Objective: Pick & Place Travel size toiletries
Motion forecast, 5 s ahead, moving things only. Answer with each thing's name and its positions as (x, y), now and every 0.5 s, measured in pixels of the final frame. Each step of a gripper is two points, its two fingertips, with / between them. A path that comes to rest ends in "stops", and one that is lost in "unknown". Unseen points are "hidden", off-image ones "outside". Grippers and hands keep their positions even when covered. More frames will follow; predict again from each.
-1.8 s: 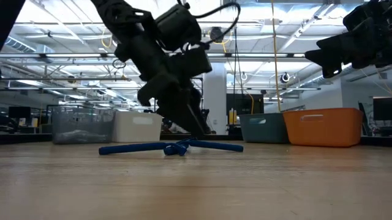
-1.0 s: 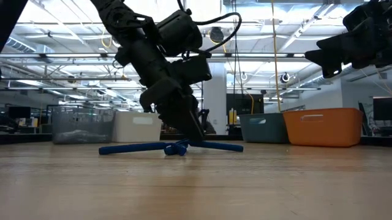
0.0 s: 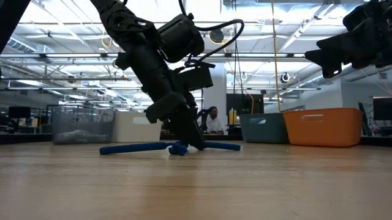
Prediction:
blue disposable razor: (208, 145) (206, 106) (203, 67) (192, 89) (164, 83) (129, 96) (125, 104) (129, 105) (132, 105) hidden hidden
robot's left gripper: (194, 154)/(194, 155) (197, 126)/(197, 126) (201, 69)/(201, 69) (193, 88)/(193, 88) (164, 84)/(164, 84) (130, 92)/(131, 92) (129, 103)/(130, 102) (127, 105)/(135, 104) (124, 107)/(139, 103) (127, 111)/(141, 108) (166, 82)/(169, 72)

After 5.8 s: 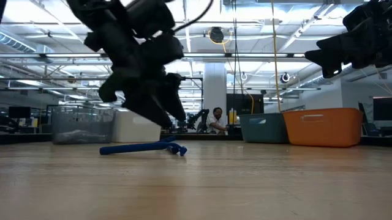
blue disposable razor: (171, 145) (174, 144) (193, 144) (200, 144) (204, 144) (203, 144) (203, 144) (204, 144) (199, 117) (190, 71) (157, 88)
blue disposable razor: (143, 148) (154, 149) stops
robot's left gripper: (186, 118)/(173, 124) (183, 141)/(173, 151) (171, 144)/(177, 148) (172, 147)/(181, 146) (197, 133)/(191, 141) (203, 128)/(206, 130) (200, 142)/(205, 144) (202, 145)/(203, 145) (202, 134)/(203, 134) (190, 72)/(191, 71) (156, 81)/(157, 81)

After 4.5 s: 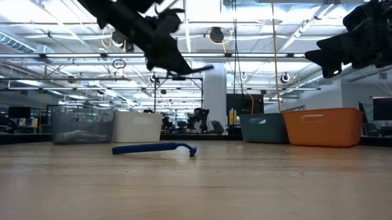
blue disposable razor: (190, 71) (157, 88) (129, 101) (124, 101) hidden hidden hidden hidden hidden hidden hidden
blue disposable razor: (154, 149) (154, 149) (154, 149) (154, 149) (154, 149) (154, 149) (154, 149) (154, 149) (154, 149) (157, 148) (164, 124)
robot's left gripper: (190, 72)/(191, 71) (156, 81)/(157, 81) (134, 100)/(136, 100) (127, 101)/(131, 100) (120, 103)/(134, 100) (150, 91)/(159, 83) (169, 63)/(170, 53) (180, 104)/(171, 99) (170, 151)/(162, 154) (166, 158)/(162, 160) (181, 138)/(181, 138)

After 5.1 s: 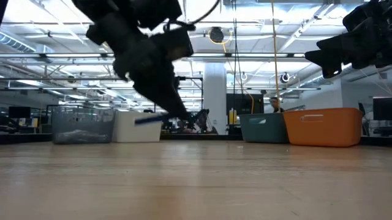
blue disposable razor: (166, 118) (164, 58) (156, 48) (139, 79) (131, 95) (131, 103) hidden hidden hidden hidden hidden
robot's left gripper: (188, 119)/(188, 119) (182, 48)/(182, 47) (165, 49)/(167, 48) (142, 77)/(145, 77) (134, 96)/(137, 95) (134, 96)/(136, 96) (130, 97)/(142, 95) (152, 56)/(158, 42) (127, 24)/(124, 8) (122, 43)/(119, 29) (117, 48)/(110, 33)

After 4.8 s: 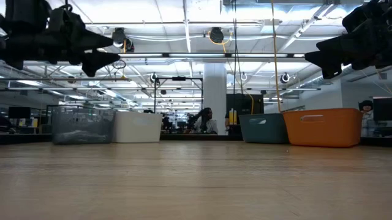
robot's left gripper: (121, 54)/(115, 39) (109, 41)/(100, 26) (103, 50)/(99, 37) (102, 62)/(101, 53) (101, 67)/(101, 59) stops

